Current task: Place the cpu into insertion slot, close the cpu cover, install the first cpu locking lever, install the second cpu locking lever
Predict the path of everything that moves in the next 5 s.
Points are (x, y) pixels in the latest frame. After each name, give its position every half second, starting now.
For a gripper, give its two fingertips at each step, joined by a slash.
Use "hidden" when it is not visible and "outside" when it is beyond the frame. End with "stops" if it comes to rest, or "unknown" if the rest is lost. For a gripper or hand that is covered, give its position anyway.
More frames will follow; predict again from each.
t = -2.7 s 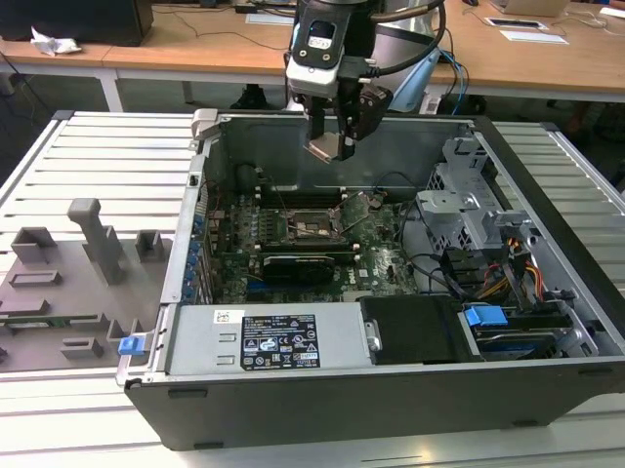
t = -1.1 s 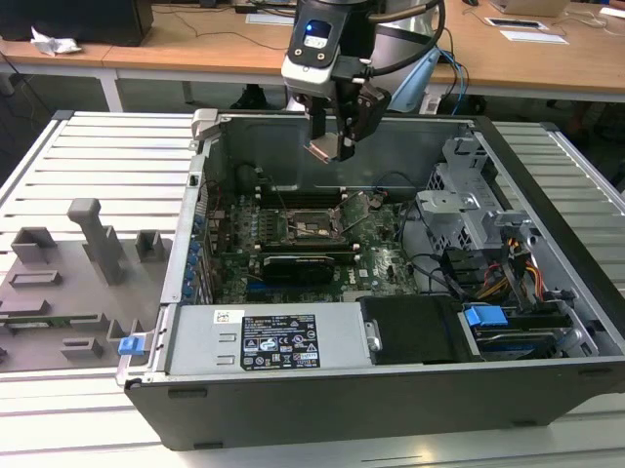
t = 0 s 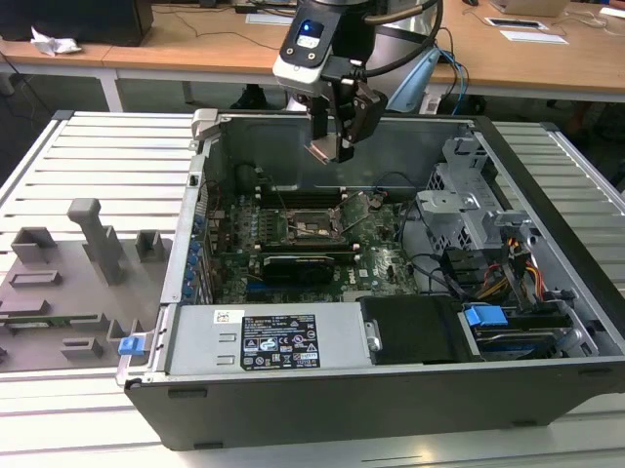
gripper: (342, 162)/(321, 143) (341, 164)/(323, 145) (340, 166)/(324, 147) (340, 168)/(325, 147) (339, 169)/(326, 148) (339, 170)/(327, 149) stops

